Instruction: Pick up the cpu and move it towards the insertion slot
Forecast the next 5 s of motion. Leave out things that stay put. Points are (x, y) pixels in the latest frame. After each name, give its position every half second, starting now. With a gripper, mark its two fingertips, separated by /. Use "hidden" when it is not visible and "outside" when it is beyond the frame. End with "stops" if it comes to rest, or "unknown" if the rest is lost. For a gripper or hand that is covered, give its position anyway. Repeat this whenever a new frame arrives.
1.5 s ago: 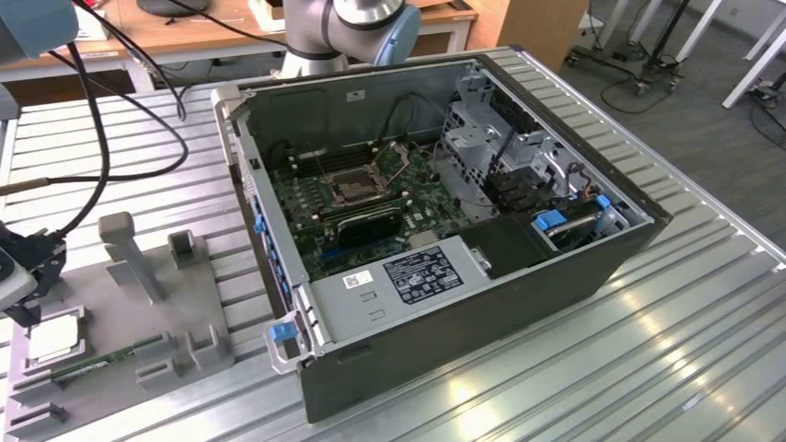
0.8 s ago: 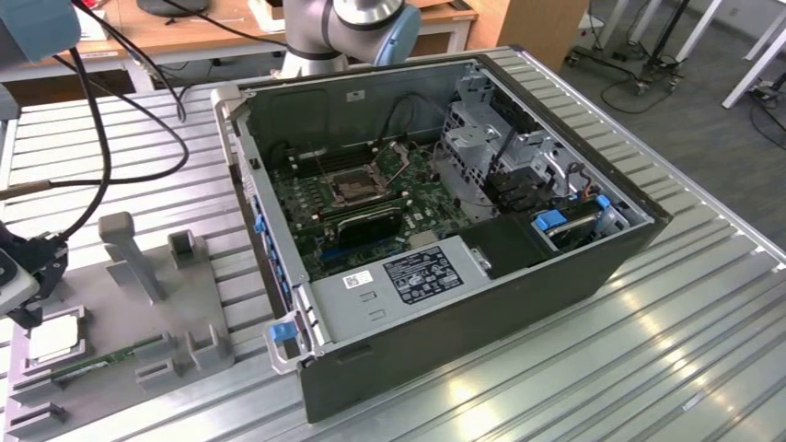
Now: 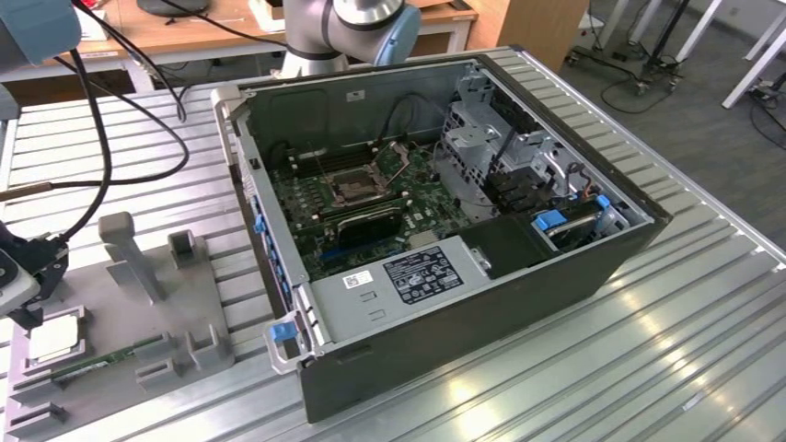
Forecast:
gripper: (97, 284)/(96, 284) (97, 284)/(96, 284) (97, 284)/(96, 284) (103, 284)/(90, 285) (112, 283)/(79, 285) (118, 281)/(71, 284) (120, 283)/(72, 286) (123, 287)/(76, 290) (126, 292)/(80, 295) stops

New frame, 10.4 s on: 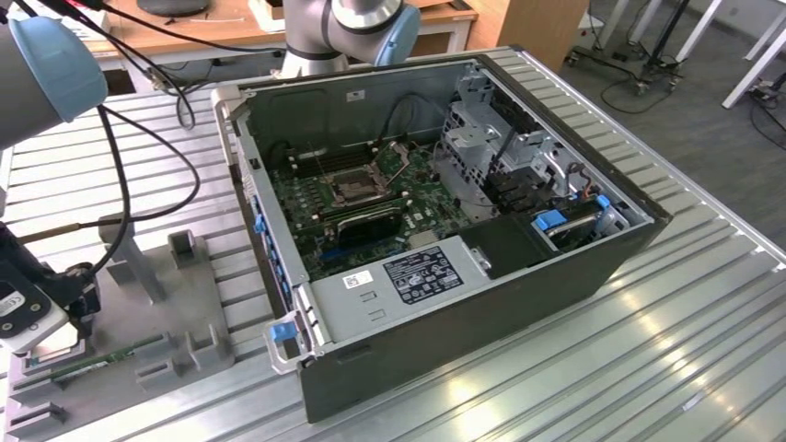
square silver CPU: (54, 338) (54, 338) (54, 338) (54, 338) (54, 338) (54, 338) (53, 337) (51, 334) (48, 332) (45, 328) (41, 325)

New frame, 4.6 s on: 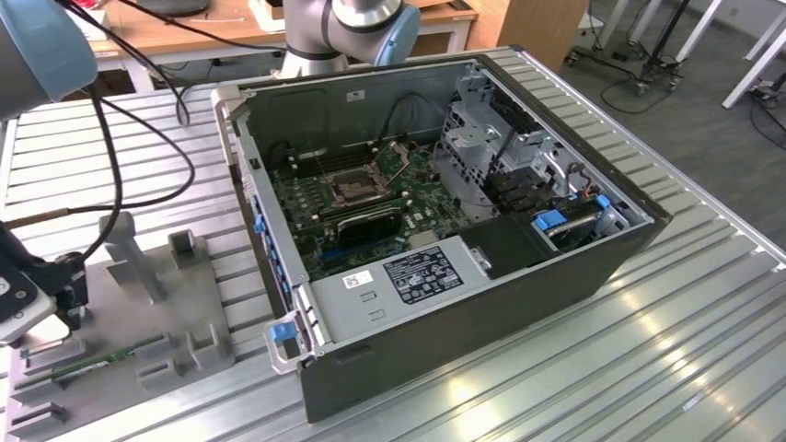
square silver CPU: (44, 328) (41, 324) (37, 321) (33, 317) (31, 315) (30, 314) (28, 313) (26, 312) (25, 311) stops
gripper: (126, 296)/(88, 298) (123, 293)/(85, 294) (120, 289)/(82, 291) (117, 284)/(78, 286) (117, 284)/(78, 286) (116, 283)/(77, 285) (114, 280)/(75, 282) (114, 279)/(74, 281) stops

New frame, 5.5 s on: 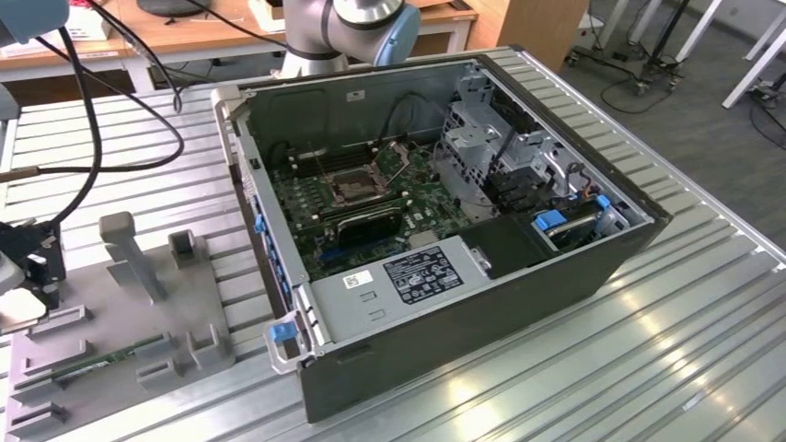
square silver CPU: (17, 306) (17, 305) (17, 304) (16, 304) (15, 303) (11, 300) (6, 294) (2, 289) (0, 284) hidden hidden
gripper: (109, 273)/(69, 274) (109, 272)/(68, 274) (109, 272)/(68, 274) (108, 272)/(68, 273) (108, 271)/(68, 273) (106, 268)/(65, 270) (102, 263)/(61, 265) (98, 256)/(55, 258) (92, 249)/(49, 251) (86, 240)/(42, 241) (80, 230)/(34, 232)

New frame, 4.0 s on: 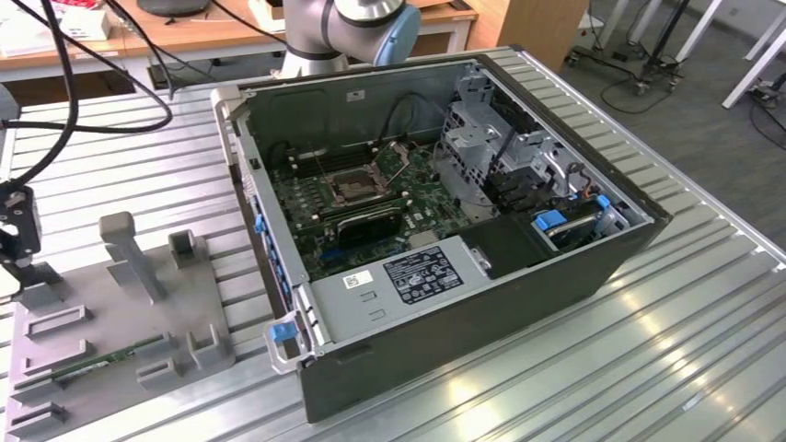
gripper: (92, 249)/(49, 251) (86, 240)/(42, 241) (80, 230)/(34, 232) (73, 220)/(26, 222) (67, 212)/(19, 213) (62, 204)/(13, 205) (56, 195)/(6, 197) stops

